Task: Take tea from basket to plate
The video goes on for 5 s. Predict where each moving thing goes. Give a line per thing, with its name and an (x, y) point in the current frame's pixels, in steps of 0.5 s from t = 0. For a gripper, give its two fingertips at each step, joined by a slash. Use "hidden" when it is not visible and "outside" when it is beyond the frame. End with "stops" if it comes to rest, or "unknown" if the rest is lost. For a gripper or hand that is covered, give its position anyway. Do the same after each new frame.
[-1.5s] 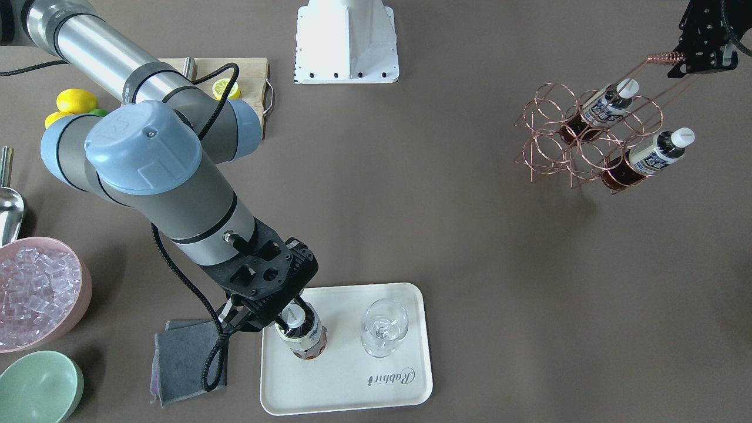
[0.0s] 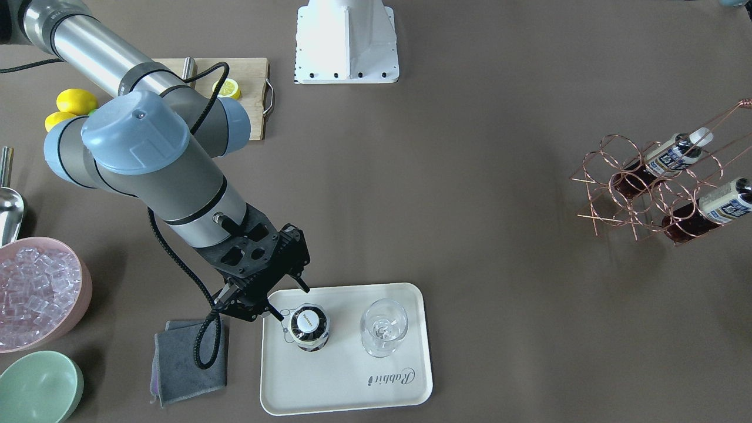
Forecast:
copper wire basket: (652, 186) (656, 193) (659, 199) (667, 213) (678, 230) (683, 240) stops
tea bottle with white cap: (660, 163) (665, 171) (669, 179) (680, 193) (694, 209) (700, 218) (698, 219) stops
tea bottle with white cap: (711, 210) (716, 218) (721, 225) (727, 240) (734, 260) stops
left gripper: (308, 290)/(282, 318) (268, 263)/(227, 301) (228, 235)/(172, 283) outside outside outside outside outside outside outside outside

